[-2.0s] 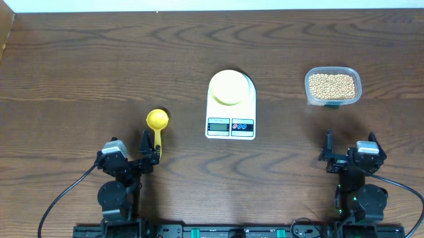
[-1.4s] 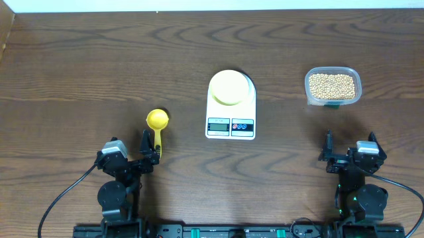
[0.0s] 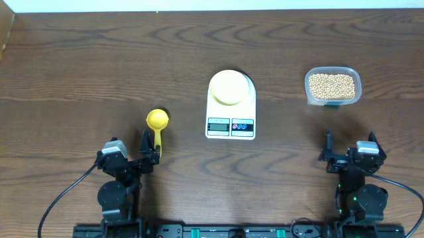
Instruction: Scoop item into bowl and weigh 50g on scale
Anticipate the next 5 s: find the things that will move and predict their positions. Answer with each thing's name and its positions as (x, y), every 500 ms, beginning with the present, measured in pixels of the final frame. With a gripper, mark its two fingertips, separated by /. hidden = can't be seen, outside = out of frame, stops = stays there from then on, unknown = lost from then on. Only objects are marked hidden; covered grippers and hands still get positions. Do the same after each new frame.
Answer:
robot's left gripper: (117, 138)/(146, 132) (117, 138)/(146, 132) (117, 138)/(146, 132) (117, 138)/(146, 132) (117, 138)/(146, 132) (117, 138)/(146, 132) (116, 130)/(145, 122) (115, 125)/(145, 117) (109, 122)/(140, 114) (108, 118)/(140, 111) (112, 120)/(143, 114)

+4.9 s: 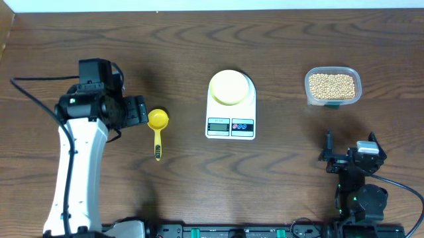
robot's left gripper: (111, 119)/(142, 113) (113, 120)/(144, 115) (113, 120)/(144, 115) (113, 120)/(144, 115) (112, 121)/(143, 115) (114, 122)/(144, 116) (116, 120)/(145, 115) (113, 113)/(143, 108) (111, 111)/(141, 106) (109, 107)/(138, 101) (119, 116)/(147, 112)

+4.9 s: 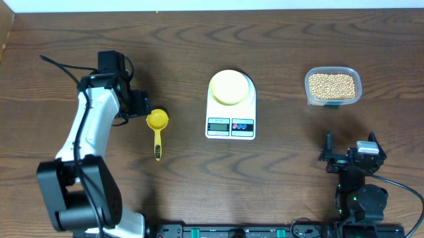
robot's left gripper: (116, 114)/(144, 110) (123, 119)/(151, 115) (126, 122)/(153, 119) (128, 121)/(154, 118) (131, 124)/(156, 121) (131, 124)/(156, 121) (135, 124)/(152, 122) (138, 123)/(149, 122) (141, 123)/(146, 122) stops

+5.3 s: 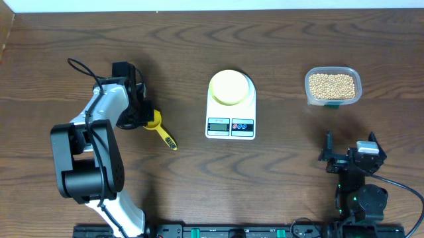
yellow measuring scoop: (158, 126) (158, 126) (158, 126) (158, 126) (158, 126) (154, 116) (151, 109) (154, 109) (156, 111) (157, 112) (157, 109)
robot's left gripper: (143, 122)/(144, 122) (143, 122)/(144, 122) (143, 122)/(144, 122) (143, 122)/(144, 122) (143, 122)/(144, 122) (136, 109)/(137, 109) (131, 104)/(132, 104) (136, 104)/(137, 103) (138, 107)/(139, 106) stops

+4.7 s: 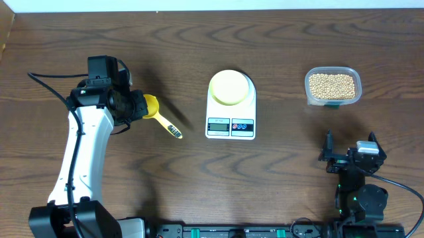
yellow measuring scoop: (158, 112) (157, 106) (157, 100) (154, 93) (158, 93) (158, 95) (159, 95) (159, 95) (173, 93) (189, 92) (209, 97)
robot's left gripper: (138, 110)/(139, 109) (138, 107)/(139, 106) (137, 101)/(138, 100) (138, 103)/(138, 102) (143, 105)/(144, 104) (145, 108)/(145, 107) (145, 108)/(145, 107) (145, 107)/(145, 106) (148, 106)/(148, 105) (177, 105)/(177, 103) (198, 107)/(199, 106)
robot's right gripper: (329, 131)/(368, 134) (329, 131)/(368, 134) (329, 131)/(368, 134) (329, 131)/(368, 134) (330, 131)/(369, 134) (334, 131)/(374, 135) (334, 125)/(371, 130) (323, 104)/(360, 102) (295, 73)/(313, 78) (252, 77)/(265, 84) (234, 88)/(248, 92)

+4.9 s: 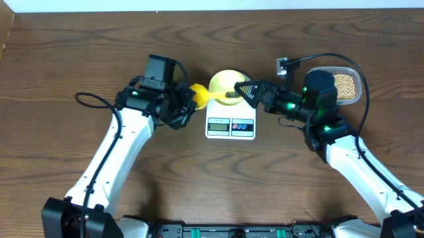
yellow measuring scoop: (209, 97) (213, 97) (217, 97) (221, 97) (224, 98) (230, 97) (241, 93) (270, 75) (286, 68) (288, 70) (290, 71)
robot's left gripper: (195, 107)/(196, 106) (200, 105)/(201, 104) (208, 106)/(208, 105) (207, 107)/(208, 106) (207, 107)/(208, 105) (201, 119)/(216, 94) (193, 107)/(215, 91) (189, 105)/(215, 99) (179, 116)/(207, 120) (181, 119)/(209, 128) (191, 115)/(220, 123)
robot's right gripper: (236, 86)/(250, 91) (232, 89)/(242, 92) (231, 91)/(238, 93) (235, 90)/(237, 90) (237, 91)/(237, 91) (238, 92)/(238, 92) (255, 87)/(255, 87) (287, 68)/(287, 68) (300, 65)/(300, 65) stops

